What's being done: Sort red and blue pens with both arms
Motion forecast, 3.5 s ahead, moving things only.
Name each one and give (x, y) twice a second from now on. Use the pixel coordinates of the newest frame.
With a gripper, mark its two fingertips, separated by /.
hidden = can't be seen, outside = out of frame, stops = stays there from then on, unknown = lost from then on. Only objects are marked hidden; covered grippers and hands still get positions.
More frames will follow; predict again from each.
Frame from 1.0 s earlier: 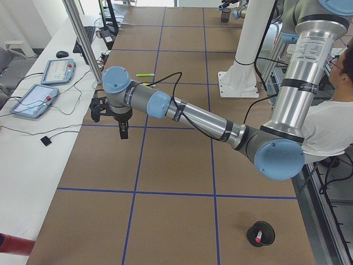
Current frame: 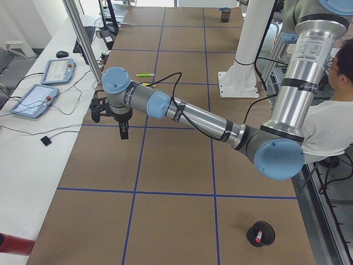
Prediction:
robot's left gripper: (125, 137)/(125, 119) (125, 137)/(125, 119) (123, 140)/(125, 122) (122, 150)/(128, 133) (132, 160)/(137, 142) (140, 161)/(144, 143) (138, 166)/(142, 148) (137, 168)/(141, 150)
robot's right gripper: outside outside outside (161, 3)/outside (164, 6)/(163, 1) (165, 7)/(164, 3) stops

